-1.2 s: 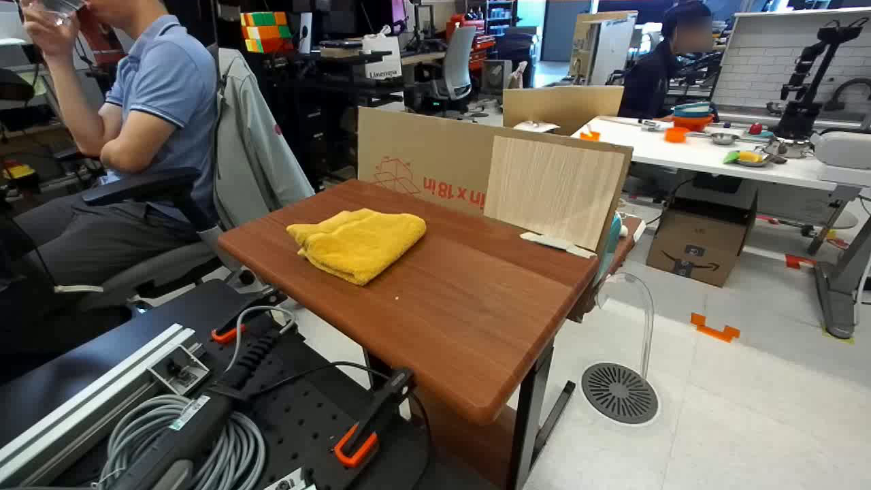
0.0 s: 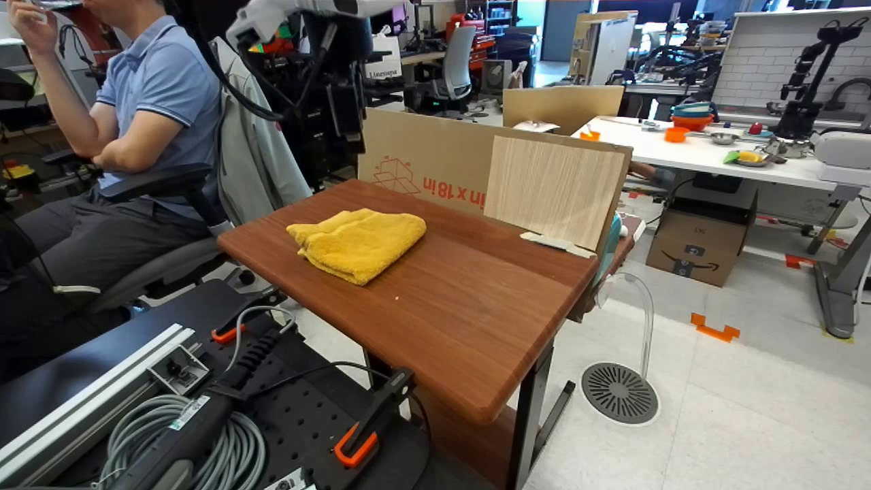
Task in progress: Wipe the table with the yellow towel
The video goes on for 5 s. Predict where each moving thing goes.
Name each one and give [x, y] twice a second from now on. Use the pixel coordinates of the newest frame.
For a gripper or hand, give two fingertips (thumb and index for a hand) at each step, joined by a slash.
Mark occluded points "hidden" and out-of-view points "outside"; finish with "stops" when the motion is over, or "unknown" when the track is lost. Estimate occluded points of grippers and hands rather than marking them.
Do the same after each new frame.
yellow towel: [358, 242] [358, 242] [358, 242] [359, 243] [360, 244] [394, 252] [426, 263] [447, 273] [457, 281] [426, 270] [382, 252]
clear plastic cup: [54, 1] [54, 2] [54, 3] [54, 5] [53, 9] [53, 3] [48, 3] [46, 4] [46, 6] [36, 22] [23, 43]
human hand: [49, 15]/[30, 5] [48, 16]/[32, 4] [48, 17]/[33, 3] [51, 21]/[40, 7] [58, 27]/[49, 13] [47, 18]/[37, 3] [44, 17]/[25, 2] [47, 22]/[28, 8] [51, 24]/[35, 13] [36, 30]/[25, 19] [15, 39]/[8, 27]
gripper: [357, 148]/[358, 117] [372, 200]/[383, 174] [369, 210]/[382, 184] [372, 233]/[388, 208] [365, 262]/[384, 238] [396, 270]/[419, 244] [420, 283]/[451, 257] [427, 294]/[468, 271] [439, 308]/[484, 285] [408, 312]/[443, 283] [381, 284]/[407, 254]

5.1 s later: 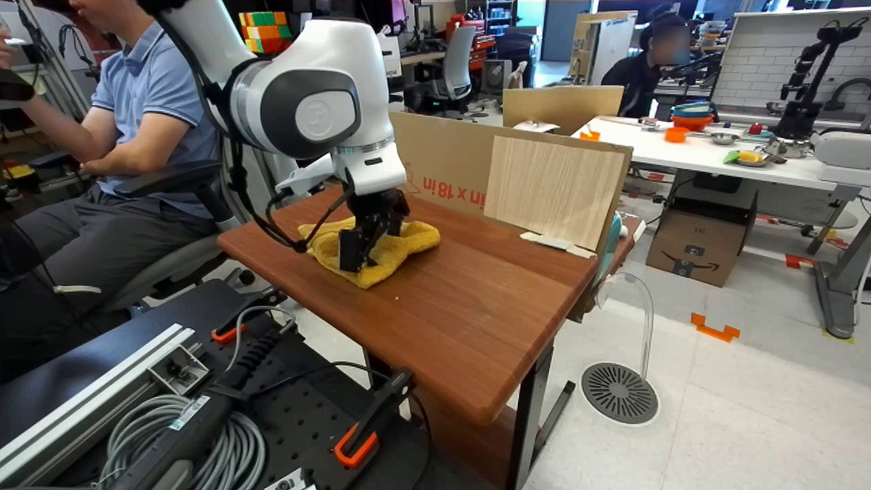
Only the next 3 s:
yellow towel: [370, 248] [338, 240] [320, 230] [351, 208] [372, 202] [386, 211] [387, 220]
clear plastic cup: [19, 49] [23, 51] [23, 27] [51, 10] [58, 13] [64, 18] [53, 26]
human hand: [9, 41]/[4, 29] [11, 50]/[6, 38] [26, 29]/[15, 10] [52, 26]/[35, 5] [59, 32]/[48, 13] [62, 38]/[54, 20] [59, 45]/[46, 27]
gripper: [374, 280]/[398, 249] [344, 270]/[365, 241] [328, 255]/[345, 227] [357, 226]/[373, 200] [378, 223]/[396, 200] [390, 235]/[411, 210] [378, 222]/[399, 190]

